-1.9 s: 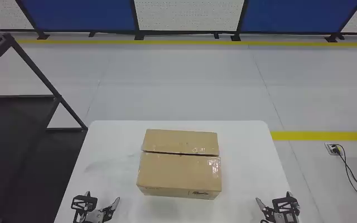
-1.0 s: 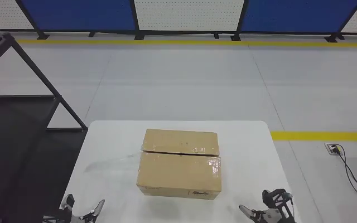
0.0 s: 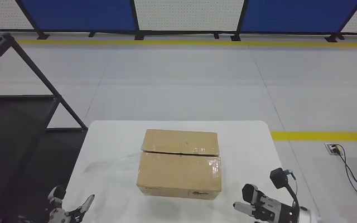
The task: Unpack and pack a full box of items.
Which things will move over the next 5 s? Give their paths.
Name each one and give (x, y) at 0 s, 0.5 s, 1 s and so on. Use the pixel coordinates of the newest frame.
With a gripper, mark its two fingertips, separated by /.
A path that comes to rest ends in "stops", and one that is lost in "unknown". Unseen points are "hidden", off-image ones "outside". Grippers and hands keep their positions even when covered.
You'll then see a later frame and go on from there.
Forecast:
robot's left gripper: (57, 187)/(95, 197) (65, 176)/(101, 192) (75, 176)/(108, 193) (95, 170)/(113, 189) (102, 171)/(116, 186) (112, 179)/(115, 189) (111, 180)/(112, 191) (112, 180)/(111, 192) (114, 177)/(114, 188) (117, 177)/(117, 188) (118, 178)/(119, 188)
robot's right gripper: (234, 207)/(244, 189) (226, 190)/(234, 171) (223, 186)/(230, 171) (222, 167)/(225, 161) (225, 161)/(227, 160) (225, 165)/(224, 164) (224, 161)/(217, 165) (233, 172)/(215, 172) (226, 214)/(210, 202) outside/(210, 218) (217, 219)/(214, 210)

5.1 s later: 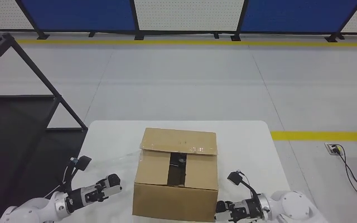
robot's left gripper: (118, 179)/(120, 189) (120, 185)/(122, 195) (117, 181)/(106, 189) (113, 175)/(104, 174) (117, 173)/(112, 173) (130, 171)/(128, 170) (137, 177)/(136, 178) (133, 173)/(129, 173) (130, 174)/(125, 173) (130, 175)/(124, 175) (119, 167)/(106, 171)
robot's right gripper: (216, 218)/(214, 210) (221, 211)/(215, 202) (243, 179)/(228, 173) (234, 178)/(221, 173) (234, 182)/(221, 175) (234, 188)/(220, 178) outside/(211, 202) outside/(207, 209) outside/(208, 218) outside/(205, 219) (225, 195)/(210, 187)

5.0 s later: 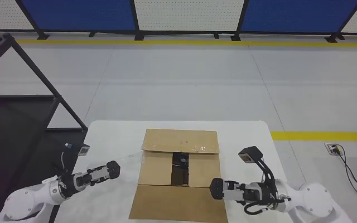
robot's left gripper: (119, 167)/(106, 171) (103, 165)/(85, 173) (102, 168)/(74, 175) (103, 169)/(76, 176) (98, 174)/(70, 182) (95, 174)/(64, 181) (96, 170)/(66, 176) (94, 171)/(62, 176) (96, 170)/(66, 175) (95, 172)/(64, 177) (95, 173)/(64, 178)
robot's right gripper: (225, 195)/(210, 187) (213, 150)/(207, 168) (212, 139)/(212, 163) (214, 131)/(210, 157) (215, 112)/(204, 140) (213, 105)/(202, 133) (217, 91)/(202, 118) (215, 89)/(204, 116) (216, 94)/(206, 120) (211, 97)/(205, 124) (208, 99)/(205, 126)

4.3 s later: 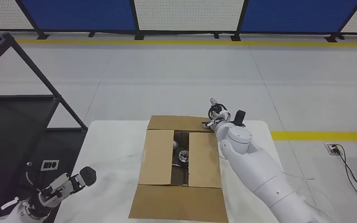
robot's left gripper: (95, 172)/(64, 176) (95, 173)/(64, 178) (95, 173)/(64, 178) (95, 171)/(65, 177) (96, 172)/(66, 176) (95, 172)/(70, 173) (95, 178)/(73, 182) (97, 178)/(75, 182) (98, 176)/(80, 180) (91, 171)/(73, 174) (82, 171)/(62, 174)
robot's right gripper: (213, 96)/(206, 123) (209, 100)/(205, 127) (208, 91)/(200, 118) (197, 100)/(187, 129) (192, 117)/(188, 146) (172, 134)/(181, 158) (159, 148)/(176, 163) (152, 138)/(164, 157) (150, 129)/(158, 151) (126, 130)/(140, 152) (106, 134)/(124, 155)

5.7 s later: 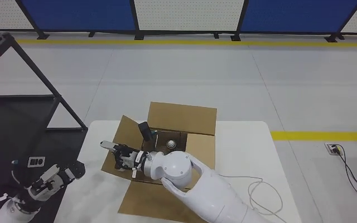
robot's left gripper: (83, 165)/(55, 167) (89, 166)/(58, 168) (100, 164)/(79, 160) (102, 165)/(84, 160) (109, 170)/(97, 161) (112, 171)/(102, 162) (114, 174)/(101, 170) (116, 187)/(106, 193) (114, 179)/(111, 190) (116, 176)/(118, 191) (125, 177)/(132, 196)
robot's right gripper: (102, 140)/(119, 162) (109, 135)/(123, 158) (115, 130)/(126, 153) (129, 125)/(137, 146) (147, 137)/(155, 153) (153, 139)/(159, 155) (152, 137)/(159, 154) (155, 136)/(162, 153) (155, 135)/(162, 152) (155, 135)/(162, 153) (158, 137)/(164, 154)

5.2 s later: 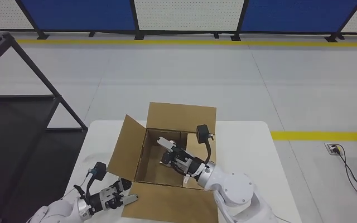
robot's left gripper: (129, 178)/(137, 198) (130, 179)/(136, 200) (99, 175)/(98, 198) (88, 175)/(81, 195) (78, 165)/(66, 175) (76, 164)/(62, 174) (76, 162)/(62, 172) (77, 162)/(62, 171) (79, 161)/(61, 174) (89, 154)/(66, 169) (128, 150)/(118, 154)
robot's right gripper: (160, 137)/(165, 154) (157, 139)/(166, 155) (126, 145)/(142, 160) (119, 136)/(132, 157) (100, 146)/(119, 164) (96, 149)/(122, 163) (101, 147)/(126, 161) (103, 142)/(127, 157) (123, 133)/(135, 150) (165, 135)/(164, 149) (219, 149)/(208, 158)

